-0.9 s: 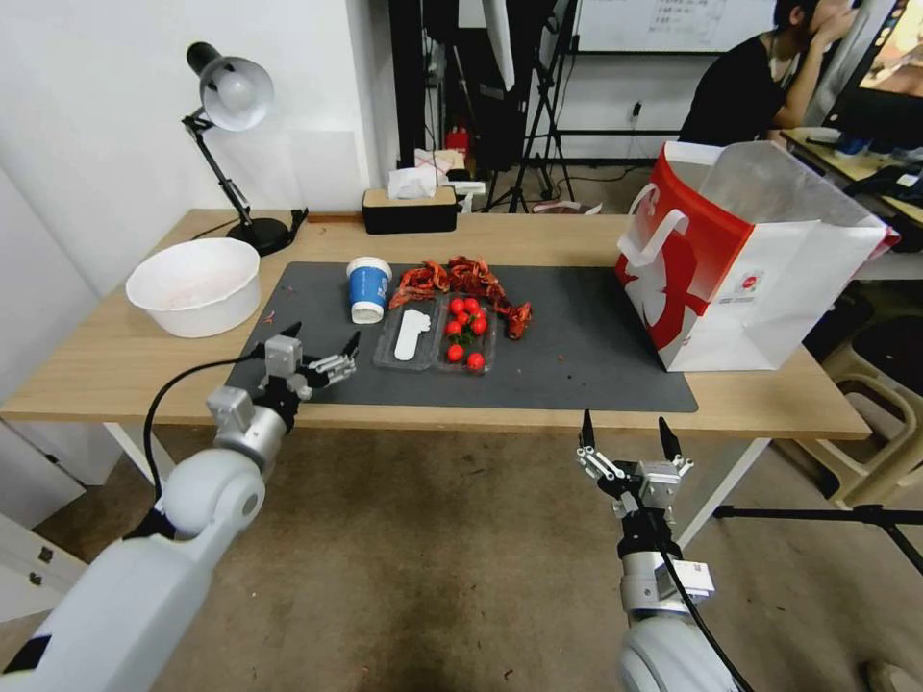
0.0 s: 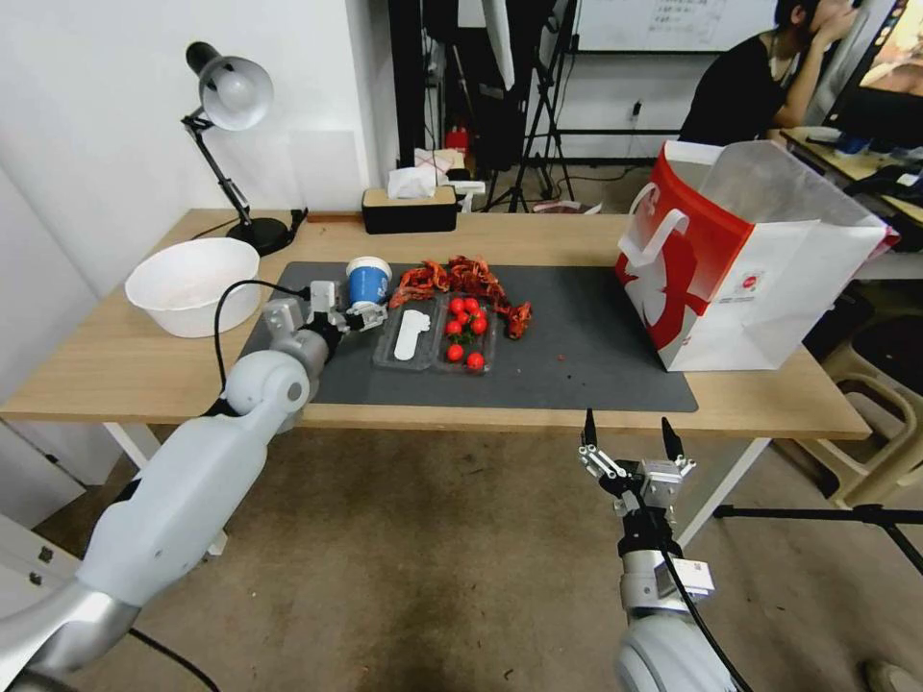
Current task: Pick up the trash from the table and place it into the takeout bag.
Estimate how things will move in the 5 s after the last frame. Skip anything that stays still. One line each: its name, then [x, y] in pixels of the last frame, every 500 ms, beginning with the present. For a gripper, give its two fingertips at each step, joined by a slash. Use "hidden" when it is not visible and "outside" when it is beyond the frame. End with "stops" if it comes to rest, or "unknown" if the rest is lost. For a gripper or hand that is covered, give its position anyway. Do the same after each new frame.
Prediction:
blue and white paper cup: [368, 290] [368, 289] [370, 287] [403, 256] [484, 184] [593, 136] [700, 117] [755, 126] [764, 150] [753, 221] hidden
robot's left gripper: [342, 298]/[390, 296] [351, 292]/[397, 288] [356, 294]/[379, 293] [385, 264]/[386, 264] [477, 189]/[477, 189] [599, 138]/[600, 138] [679, 123]/[679, 123] [746, 127]/[746, 127] [759, 156]/[759, 156] [743, 156]/[769, 167] [690, 132]/[753, 157]

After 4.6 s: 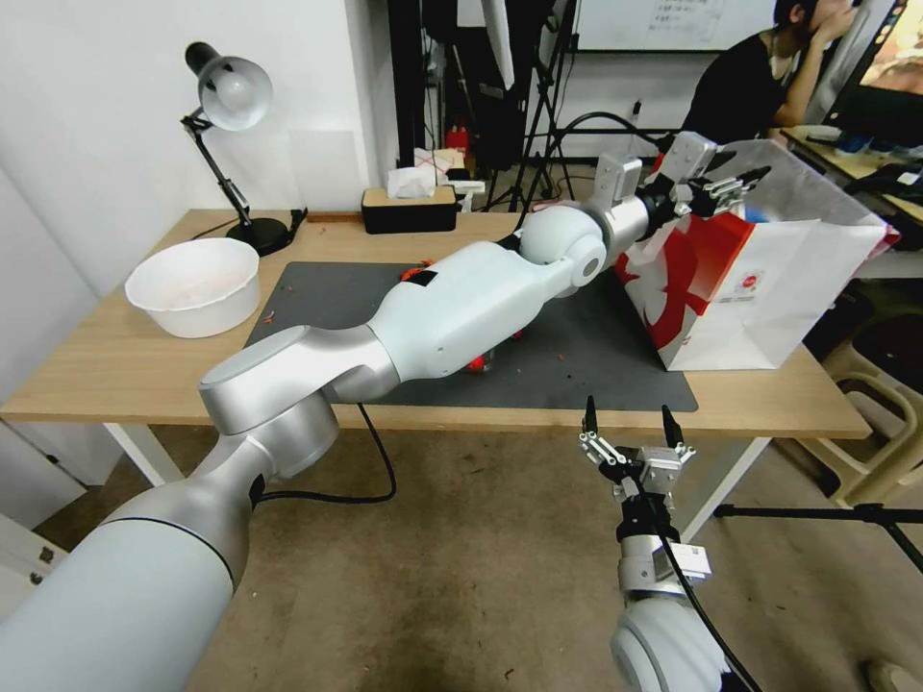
robot's left gripper: [739, 154]/[772, 168] [668, 132]/[732, 158] [527, 165]/[578, 185] [457, 197]/[505, 213] [414, 212]/[463, 226] [326, 260]/[378, 271] [289, 300]/[345, 311] [265, 330]/[325, 339] [230, 382]/[294, 386] [225, 402]/[290, 405] [226, 400]/[291, 405]
robot's right gripper: [662, 407]/[590, 399] [665, 408]/[593, 399] [664, 407]/[592, 399] [663, 408]/[591, 400] [660, 408]/[588, 400] [654, 410]/[583, 404] [650, 414]/[579, 407] stops

